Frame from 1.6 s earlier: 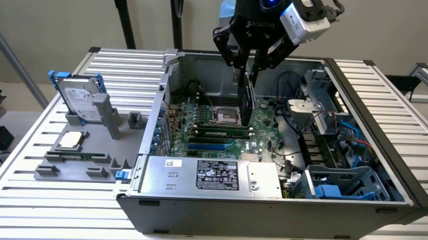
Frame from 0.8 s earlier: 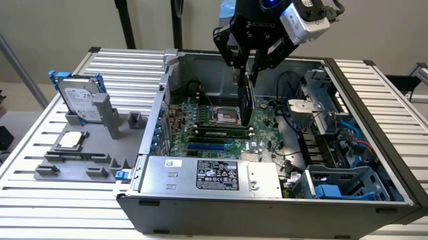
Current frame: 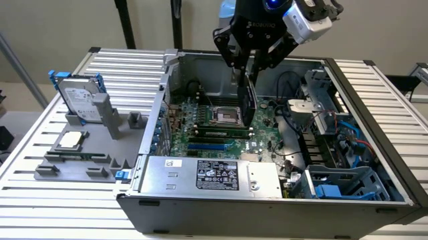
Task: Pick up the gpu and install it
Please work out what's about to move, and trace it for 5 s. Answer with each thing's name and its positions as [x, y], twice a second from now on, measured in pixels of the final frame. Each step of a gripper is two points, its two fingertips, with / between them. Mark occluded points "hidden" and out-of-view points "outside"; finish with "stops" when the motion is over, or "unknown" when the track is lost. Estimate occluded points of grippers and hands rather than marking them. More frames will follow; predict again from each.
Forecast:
gripper: [250, 84]/[241, 84] [250, 84]/[241, 84] [250, 84]/[241, 85] [249, 84]/[241, 85] [249, 84]/[241, 86] [249, 85]/[241, 87] [248, 85]/[241, 88] [248, 86]/[242, 89] [247, 87]/[242, 90] stops

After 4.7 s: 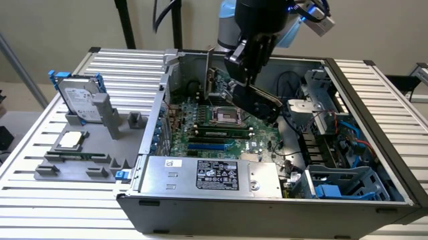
black graphics card: [245, 96] [245, 97] [244, 98] [243, 100] [242, 102] [241, 105] [236, 106] [231, 108] [226, 110] [220, 112] [217, 116]
gripper: [247, 88]/[242, 92] [246, 89]/[242, 94] [245, 91]/[242, 96] [245, 93]/[242, 98] [244, 95]/[243, 100] [244, 97]/[243, 102] [242, 98]/[242, 104] [232, 99]/[232, 105] [226, 102]/[226, 108] [223, 106]/[223, 112] [220, 110]/[219, 116]

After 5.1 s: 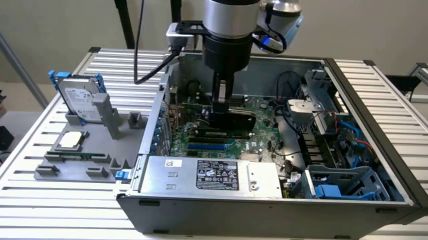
black graphics card: [217, 117] [213, 121] [211, 124] [209, 126] [207, 127] [206, 129] [206, 130] [205, 131] stops
gripper: [219, 111]/[219, 117] [217, 115]/[216, 121] [215, 118]/[214, 124] [212, 120]/[211, 126] [210, 122]/[210, 128] [209, 124]/[209, 130] [208, 125]/[208, 131] stops

